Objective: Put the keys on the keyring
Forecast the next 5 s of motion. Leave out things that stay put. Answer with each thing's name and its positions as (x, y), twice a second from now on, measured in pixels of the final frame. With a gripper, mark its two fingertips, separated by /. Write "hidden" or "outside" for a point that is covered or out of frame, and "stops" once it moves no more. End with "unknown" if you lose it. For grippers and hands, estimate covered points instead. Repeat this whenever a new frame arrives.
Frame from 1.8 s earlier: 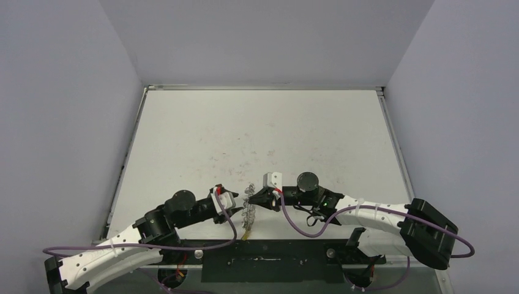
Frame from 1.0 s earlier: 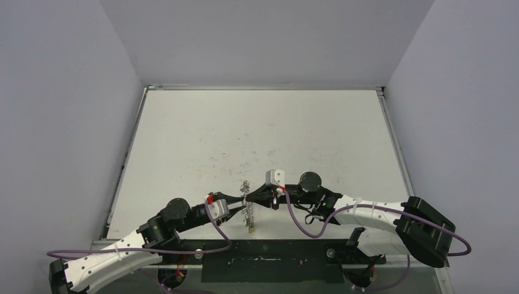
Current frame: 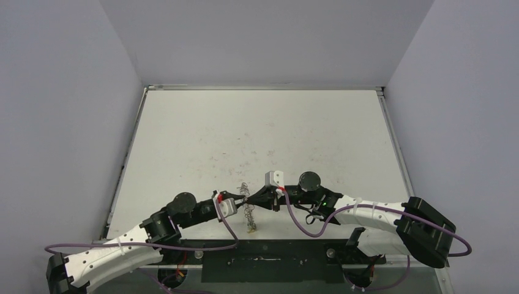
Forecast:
robot's left gripper: (246, 196)/(247, 201) (244, 199)/(245, 201) (241, 197)/(241, 199) (242, 197)/(242, 199) (240, 197)/(241, 200) (242, 196)/(242, 198) (242, 197)/(242, 199) (243, 197)/(243, 200) (243, 198)/(243, 200) (234, 197)/(238, 207) (237, 201)/(239, 206)

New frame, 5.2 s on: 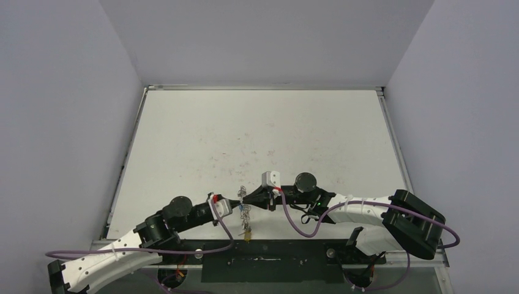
robot's right gripper: (242, 201)/(242, 199) (243, 201)/(243, 199) (243, 199)/(243, 197) (241, 196)/(241, 194) (242, 196)/(242, 194) (242, 198)/(243, 196) (243, 198)/(244, 196) (244, 198)/(244, 197) (244, 199)/(244, 197) (246, 201)/(247, 189) (247, 200)/(248, 189)

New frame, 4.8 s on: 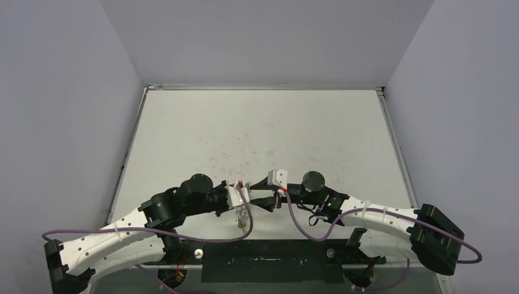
metal keyring disc with small rings and tagged keys: (243, 206) (244, 206) (243, 207) (242, 207) (242, 207) (241, 206) (244, 205) (245, 203) (246, 202) (256, 198) (268, 196)
robot's left gripper: (242, 196)/(242, 198) (242, 197)/(242, 199) (241, 197)/(242, 200) (236, 193)/(239, 202) (230, 195)/(234, 205) (237, 197)/(238, 200) (238, 198)/(239, 200) (239, 197)/(240, 198) (235, 191)/(240, 202) (232, 187)/(244, 206) (238, 183)/(254, 202)
robot's right gripper: (248, 200)/(249, 188) (244, 201)/(244, 197) (243, 200)/(243, 196) (242, 199)/(242, 197) (241, 198)/(241, 196) (241, 198)/(241, 196) (241, 198)/(241, 196) (241, 196)/(241, 194) (243, 194)/(243, 192) (260, 184)/(261, 183) (279, 184)/(282, 179)

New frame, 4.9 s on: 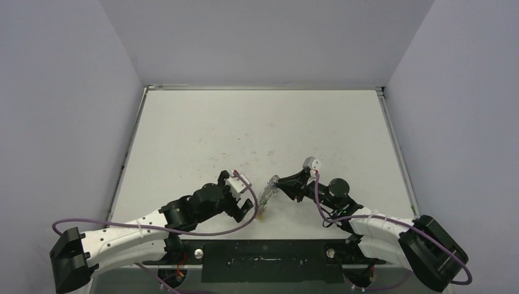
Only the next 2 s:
robot's left gripper: (237, 185)/(253, 204) (221, 170)/(242, 180) (177, 155)/(202, 154) (170, 161)/(193, 161) (165, 156)/(188, 154)
robot's right gripper: (276, 183)/(278, 180) (283, 186)/(299, 172) (313, 156)/(338, 151) (329, 161)/(354, 160) (331, 153)/(355, 154)

